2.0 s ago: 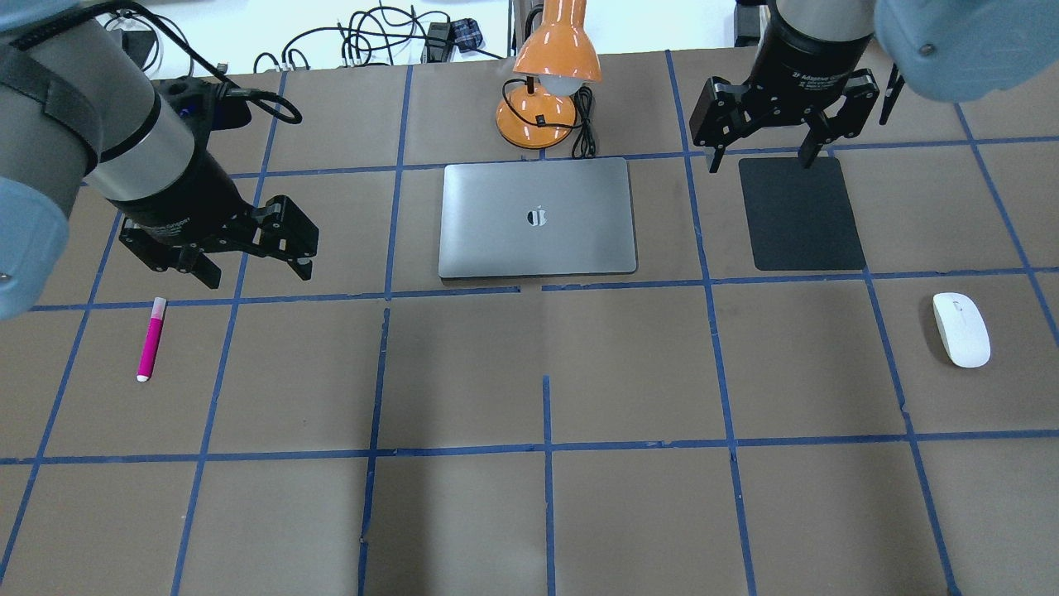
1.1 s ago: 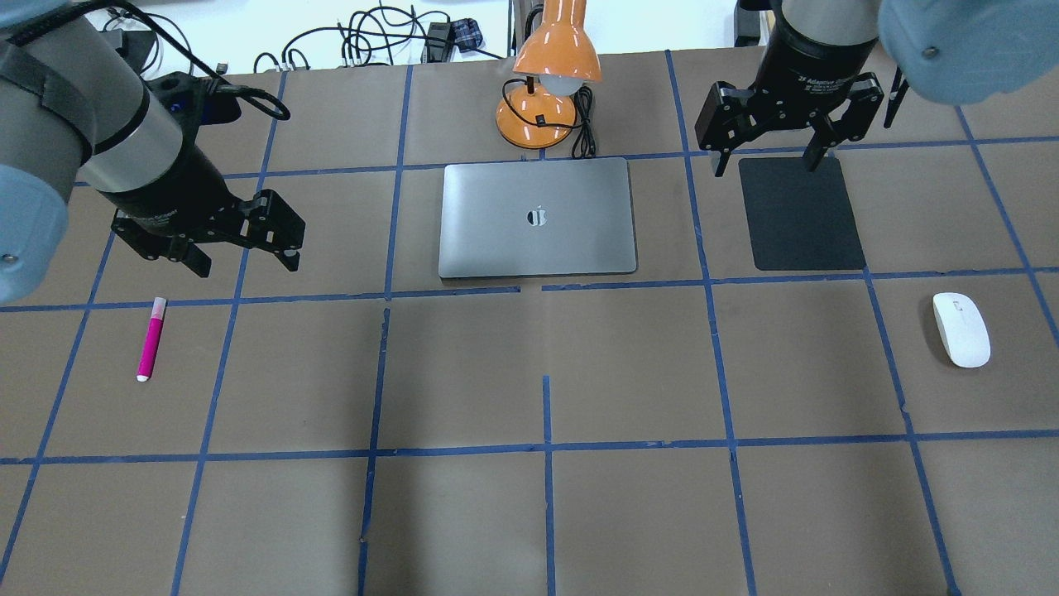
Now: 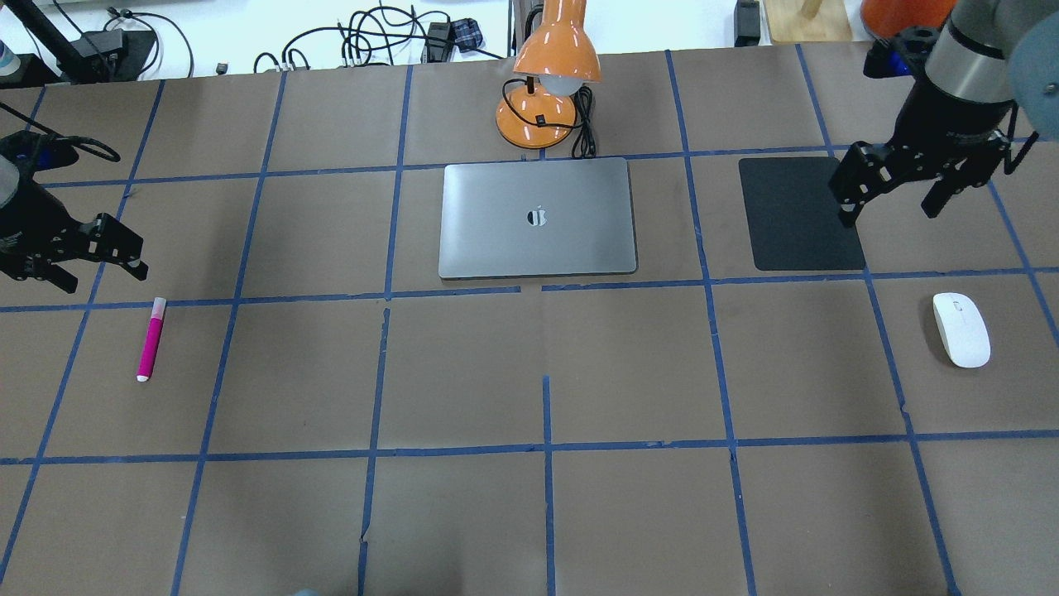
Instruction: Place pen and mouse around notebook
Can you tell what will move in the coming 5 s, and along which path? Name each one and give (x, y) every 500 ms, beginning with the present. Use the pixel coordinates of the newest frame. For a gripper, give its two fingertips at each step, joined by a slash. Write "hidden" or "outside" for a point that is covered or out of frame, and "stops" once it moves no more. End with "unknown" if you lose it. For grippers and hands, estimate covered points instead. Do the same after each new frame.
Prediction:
pink pen: (151, 339) (151, 339) (151, 339) (151, 339) (151, 339) (152, 339) (148, 336) (133, 333) (169, 305) (237, 284) (357, 277)
white computer mouse: (961, 329) (961, 329) (961, 329) (961, 329) (962, 330) (963, 331) (971, 315) (960, 254) (843, 214) (820, 217) (812, 219)
robot's left gripper: (80, 287)/(145, 275) (79, 300)/(139, 292) (110, 320)/(167, 313) (123, 328)/(178, 322) (135, 331)/(178, 327) (147, 332)/(174, 330) (149, 326)/(158, 325) (136, 319)/(146, 317) (161, 302)/(171, 298) (247, 276)/(256, 270) (352, 277)/(360, 269)
robot's right gripper: (846, 219)/(923, 210) (915, 268)/(986, 262) (922, 297)/(986, 292) (930, 307)/(995, 301) (934, 322)/(997, 319) (937, 328)/(988, 326) (952, 304)/(995, 301) (908, 222)/(950, 217) (817, 205)/(856, 202) (798, 216)/(836, 215) (794, 195)/(854, 190)

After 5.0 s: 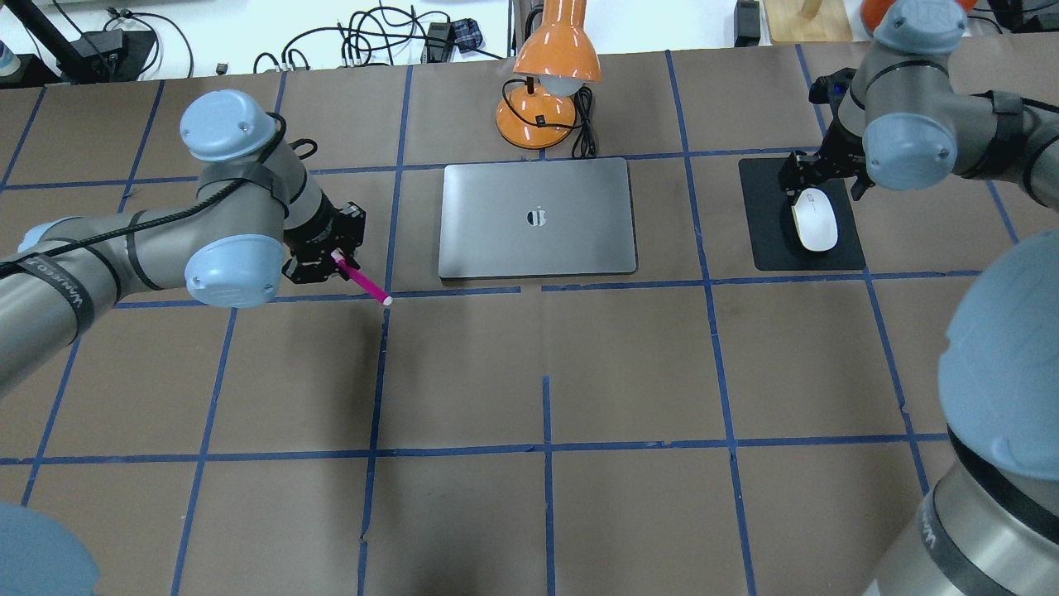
pink pen: (356, 276) (421, 295) (487, 313) (524, 323) (541, 329) (542, 335) stops
robot's left gripper: (350, 276)/(357, 269) (439, 300)/(444, 291) (490, 319)/(493, 310) (516, 331)/(517, 321) (530, 335)/(531, 325) (528, 338)/(529, 327) (502, 348)/(526, 304) (447, 323)/(497, 289) (381, 286)/(445, 269) (285, 232)/(358, 224) (240, 226)/(318, 224)
robot's right gripper: (794, 196)/(854, 191) (772, 173)/(836, 161) (752, 179)/(829, 173) (734, 184)/(822, 187) stops

